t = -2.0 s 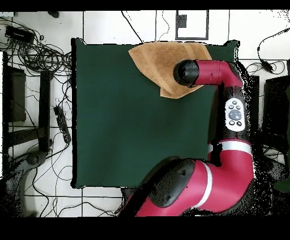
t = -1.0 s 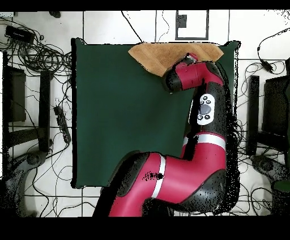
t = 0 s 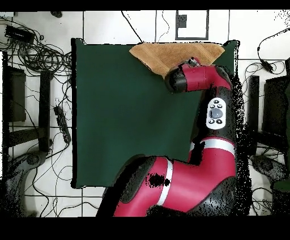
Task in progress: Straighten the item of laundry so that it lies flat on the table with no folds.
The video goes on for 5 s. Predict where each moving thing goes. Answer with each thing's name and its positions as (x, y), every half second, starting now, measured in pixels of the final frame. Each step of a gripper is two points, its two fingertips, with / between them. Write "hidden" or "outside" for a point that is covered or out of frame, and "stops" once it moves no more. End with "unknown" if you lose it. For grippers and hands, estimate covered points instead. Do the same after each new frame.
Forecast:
gripper: (195, 59)/(195, 59) (193, 77)/(193, 77) (196, 68)/(196, 68) (189, 69)/(189, 69) (180, 73)/(180, 73) (177, 71)/(177, 71) (175, 71)/(175, 71) (172, 75)/(172, 75) (168, 80)/(168, 80) (164, 84)/(164, 84) (164, 87)/(164, 87)

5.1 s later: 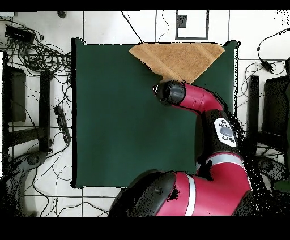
gripper: (165, 86)/(165, 86) (168, 81)/(168, 81) (170, 81)/(170, 81) (170, 83)/(170, 83) (173, 83)/(173, 83) (174, 81)/(174, 81) (174, 80)/(174, 80) (175, 84)/(175, 84) (174, 86)/(174, 86) (174, 87)/(174, 87) (170, 97)/(170, 97)

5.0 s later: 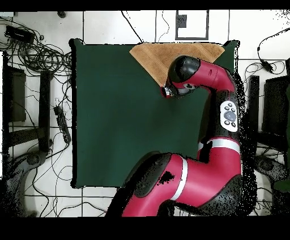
gripper: (170, 97)/(170, 97) (167, 109)/(167, 109) (168, 112)/(168, 112) (179, 103)/(179, 103) (183, 83)/(183, 83) (181, 80)/(181, 80) (176, 86)/(176, 86) (170, 90)/(170, 90) (170, 89)/(170, 89) (170, 89)/(170, 89) (162, 111)/(162, 111)

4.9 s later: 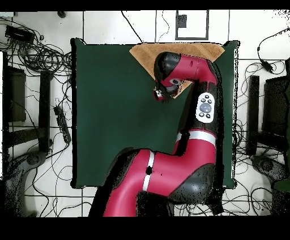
gripper: (165, 103)/(165, 103) (158, 119)/(158, 119) (161, 104)/(161, 104) (174, 78)/(174, 78) (176, 68)/(176, 68) (178, 64)/(178, 64) (177, 64)/(177, 64) (174, 71)/(174, 71) (172, 75)/(172, 75) (170, 80)/(170, 80) (170, 81)/(170, 81)

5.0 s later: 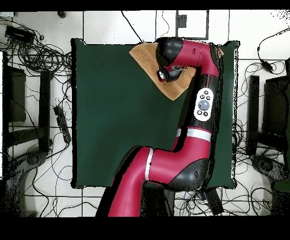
gripper: (170, 81)/(170, 81) (169, 85)/(169, 85) (168, 102)/(168, 102) (172, 109)/(172, 109) (185, 92)/(185, 92) (193, 72)/(193, 72) (194, 60)/(194, 60) (192, 51)/(192, 51) (179, 58)/(179, 58) (177, 61)/(177, 61) (175, 64)/(175, 64)

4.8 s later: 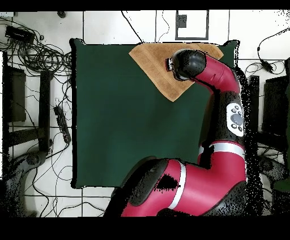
gripper: (176, 63)/(176, 63) (176, 67)/(176, 67) (177, 66)/(177, 66) (177, 66)/(177, 66) (177, 66)/(177, 66) (177, 66)/(177, 66) (177, 68)/(177, 68) (178, 79)/(178, 79) (181, 90)/(181, 90) stops

